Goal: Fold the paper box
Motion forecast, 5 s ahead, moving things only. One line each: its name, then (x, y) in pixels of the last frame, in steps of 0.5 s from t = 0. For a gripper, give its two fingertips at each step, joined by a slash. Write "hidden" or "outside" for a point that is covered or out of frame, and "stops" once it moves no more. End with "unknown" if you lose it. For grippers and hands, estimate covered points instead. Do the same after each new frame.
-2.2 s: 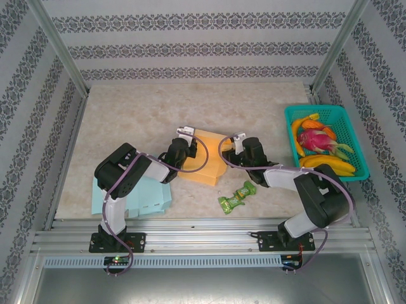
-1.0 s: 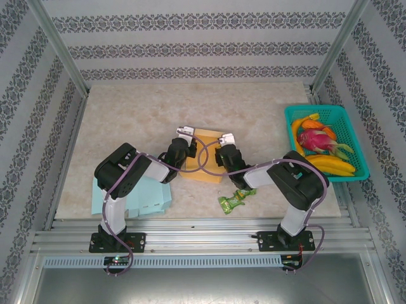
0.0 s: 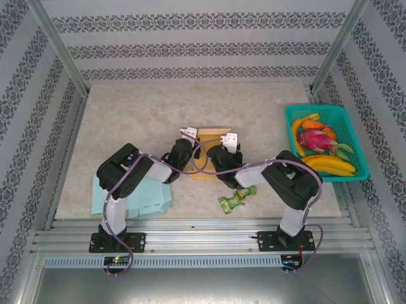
orange paper box: (209, 154) (209, 155) (209, 156) (208, 156) (207, 156) (207, 157) (206, 156) (194, 152) (182, 158) (190, 164) (196, 166)
robot's left gripper: (195, 138)/(196, 138) (193, 137)/(194, 137) (195, 137)/(196, 138) (194, 137)/(195, 137) (194, 137)/(195, 137) (194, 137)/(196, 137) (194, 134)/(195, 135) (198, 123)/(198, 124) (205, 149)/(204, 150) (212, 162)/(211, 163) (220, 168)/(219, 168)
robot's right gripper: (231, 142)/(236, 143) (227, 142)/(233, 143) (231, 144)/(233, 144) (219, 146)/(231, 146) (224, 142)/(238, 143) (229, 135)/(243, 137) (248, 127)/(263, 127) (258, 152)/(274, 151) (266, 152)/(282, 152) (273, 152)/(290, 154) (273, 153)/(290, 155)

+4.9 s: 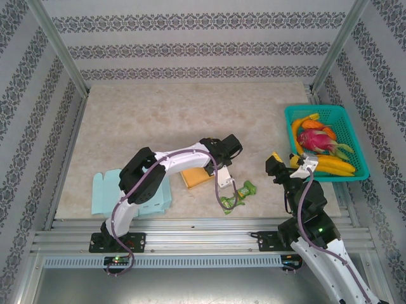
orange paper box: (195, 167) (197, 166) (199, 165) (201, 163) (201, 162) (201, 162) (201, 162) (202, 155) (213, 145) (221, 147) (226, 150)
robot's left gripper: (218, 167)/(217, 167) (225, 164)/(218, 167) (228, 154)/(221, 159) (221, 144)/(221, 154) (171, 154)/(180, 157) (166, 169)/(174, 171) (175, 168)/(181, 170) (182, 162)/(183, 162) (189, 154)/(189, 154) (198, 155)/(198, 155) (205, 160)/(205, 160)
robot's right gripper: (273, 153)/(290, 155) (273, 153)/(290, 155) (273, 153)/(290, 155) (265, 153)/(282, 155) (250, 152)/(267, 152) (239, 143)/(256, 142) (230, 137)/(243, 137) (220, 139)/(233, 140) (224, 145)/(236, 145) (238, 129)/(255, 129) (239, 118)/(255, 118)

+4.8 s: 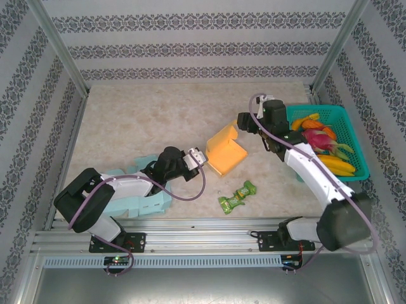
robot's left gripper: (203, 160)/(203, 160) (203, 157)/(204, 160) (200, 157)/(204, 162) (208, 157)/(211, 162) (210, 156)/(213, 161) (203, 161)/(207, 167) (202, 167)/(206, 173) (187, 161)/(192, 166) (183, 164)/(188, 169) (187, 164)/(193, 169) (195, 162)/(201, 167)
robot's right gripper: (242, 117)/(259, 118) (234, 116)/(249, 116) (230, 115)/(245, 115) (224, 120)/(238, 121) (225, 127)/(238, 127) (222, 127)/(237, 125) (227, 136)/(227, 136) (235, 129)/(235, 129) (230, 131)/(233, 138) (235, 114)/(250, 121) (242, 120)/(252, 115)

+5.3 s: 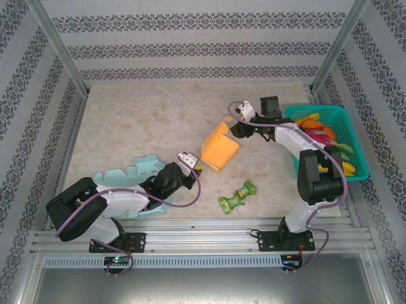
orange paper box: (219, 147) (220, 147) (221, 148) (221, 152) (222, 142) (222, 148) (222, 150) (222, 153) (221, 157) (221, 161) (221, 163)
robot's left gripper: (194, 162)/(200, 166) (197, 161)/(202, 165) (198, 159)/(204, 163) (197, 156)/(202, 159) (177, 148)/(183, 149) (183, 146)/(188, 146) (193, 149)/(197, 149) (193, 144)/(197, 144) (197, 151)/(201, 151) (195, 160)/(199, 160) (191, 158)/(195, 158)
robot's right gripper: (231, 128)/(239, 122) (225, 129)/(230, 124) (226, 132)/(226, 131) (227, 134)/(227, 134) (241, 134)/(241, 134) (239, 141)/(239, 141) (241, 145)/(241, 145) (239, 146)/(239, 146) (239, 152)/(239, 152) (240, 159)/(240, 159) (242, 161)/(242, 161)

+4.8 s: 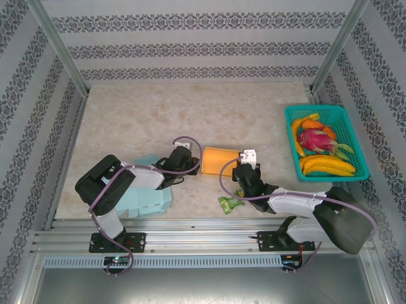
orange paper box: (221, 162) (222, 165) (224, 168) (223, 171) (222, 171) (220, 171) (222, 173) (223, 177) (222, 177) (207, 166) (198, 167)
robot's left gripper: (194, 162)/(197, 162) (193, 151)/(197, 151) (202, 157)/(205, 157) (200, 163)/(204, 163) (199, 162)/(203, 163) (198, 161)/(202, 162) (198, 166)/(202, 167) (191, 165)/(196, 166) (203, 164)/(209, 165) (193, 155)/(200, 156) (190, 157)/(196, 158)
robot's right gripper: (242, 160)/(242, 160) (243, 162)/(243, 162) (242, 163)/(242, 163) (241, 166)/(241, 166) (239, 168)/(239, 168) (237, 167)/(237, 167) (239, 177)/(239, 177) (242, 178)/(242, 178) (241, 177)/(241, 177) (222, 162)/(223, 162) (213, 161)/(221, 160)

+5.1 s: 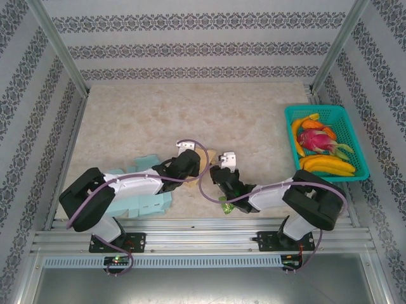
robot's left gripper: (189, 159)/(196, 160) (187, 163)/(193, 164) (186, 165)/(191, 166) (184, 164)/(190, 165) (172, 168)/(186, 167) (165, 161)/(181, 159) (167, 165)/(182, 164) (166, 163)/(186, 159) (170, 167)/(190, 160) (171, 170)/(191, 162) (173, 171)/(191, 164)
robot's right gripper: (215, 162)/(224, 162) (213, 159)/(226, 156) (202, 152)/(213, 148) (196, 154)/(205, 151) (212, 161)/(222, 160) (216, 159)/(228, 158) (210, 158)/(222, 157) stops

